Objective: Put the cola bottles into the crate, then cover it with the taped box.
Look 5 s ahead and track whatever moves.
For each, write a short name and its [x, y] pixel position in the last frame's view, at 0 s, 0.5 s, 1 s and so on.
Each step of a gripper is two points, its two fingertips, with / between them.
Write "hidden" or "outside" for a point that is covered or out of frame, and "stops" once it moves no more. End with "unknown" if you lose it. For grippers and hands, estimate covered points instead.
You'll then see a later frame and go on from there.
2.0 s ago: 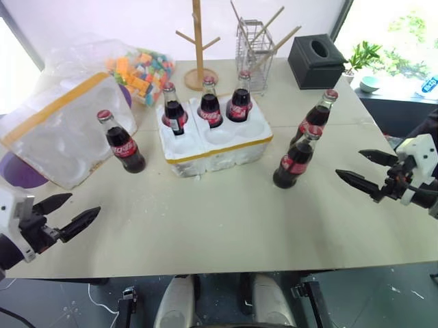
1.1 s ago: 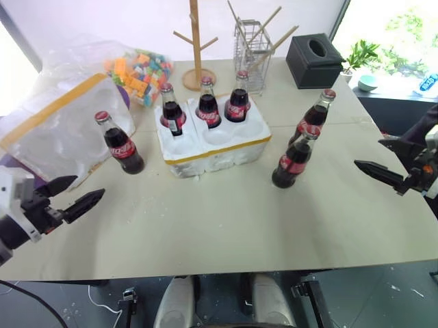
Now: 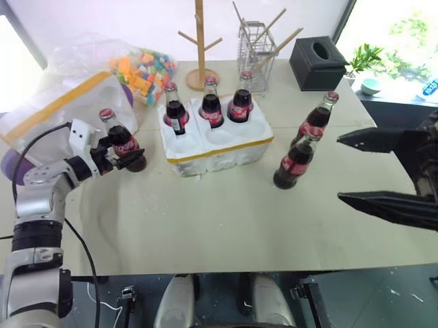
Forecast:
glass cola bottle: [124, 142] [141, 136] [162, 129] [182, 128] [178, 136] [181, 136] [179, 135] [170, 136] stops
glass cola bottle: [297, 160] [297, 159] [297, 159] [298, 159] [296, 159] [294, 157] [295, 156] [242, 81] [212, 118] [212, 125] [209, 126]
glass cola bottle: [313, 124] [314, 123] [314, 123] [315, 122] [313, 122] [313, 122] [311, 122] [301, 120] [302, 120] [305, 121] [301, 120]
white foam box with yellow tape: [68, 127] [68, 126] [68, 125] [68, 124] [67, 126] [68, 126] [66, 127] [57, 131] stops
left gripper: [123, 137]/[144, 150] [143, 132]/[160, 147] [167, 127]/[179, 145] [188, 126]/[197, 143] [170, 96]/[180, 122] [185, 157]/[188, 192] [190, 151]/[194, 187] [152, 140]/[166, 169] [157, 138]/[172, 169] [175, 135]/[188, 168] [198, 133]/[207, 167]
right gripper: [336, 140]/[337, 195] [333, 137]/[328, 185] [331, 137]/[321, 179] [328, 137]/[313, 173] [331, 158]/[313, 182] [307, 159]/[285, 172] [294, 148]/[275, 158] [236, 81]/[216, 95] [205, 118]/[194, 133] [253, 96]/[231, 115] [324, 124]/[295, 128]

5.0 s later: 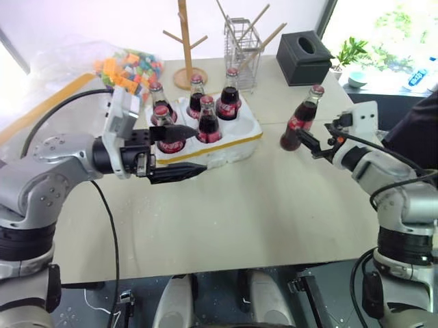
glass cola bottle: [301, 120] [302, 119] [278, 118] [254, 118] [238, 117] [239, 117] [240, 117] [240, 117] [244, 118] stops
white foam box with yellow tape: [56, 131] [56, 131] [56, 130] [56, 130] [55, 130] [55, 130] [55, 130] [55, 130] [60, 119] [122, 55] [185, 50]
left gripper: [198, 133]/[207, 167] [202, 133]/[210, 168] [193, 132]/[204, 166] [185, 131]/[197, 164] [172, 135]/[185, 167] outside outside [16, 169]/[23, 184] [21, 157]/[27, 167] [64, 85]/[70, 97] [117, 69]/[122, 81]
right gripper: [324, 124]/[295, 128] [303, 114]/[285, 121] [282, 112]/[263, 122] [260, 110]/[242, 122] [246, 108]/[227, 123] [270, 97]/[257, 119] [295, 86]/[287, 115] [309, 85]/[295, 111] [309, 101]/[298, 128] [309, 99]/[296, 125] [309, 98]/[294, 123]

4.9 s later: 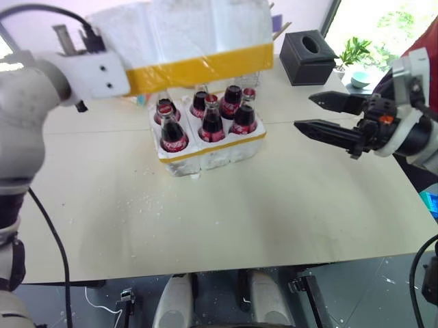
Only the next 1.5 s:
white foam box with yellow tape: [181, 40] [200, 85] [201, 103] [201, 104]
left gripper: [112, 61]/[117, 74] [134, 95]/[138, 107] [126, 117]/[135, 132] [86, 121]/[115, 151]
right gripper: [308, 97]/[294, 123] [313, 99]/[297, 121] [317, 100]/[299, 121] [320, 104]/[303, 123]

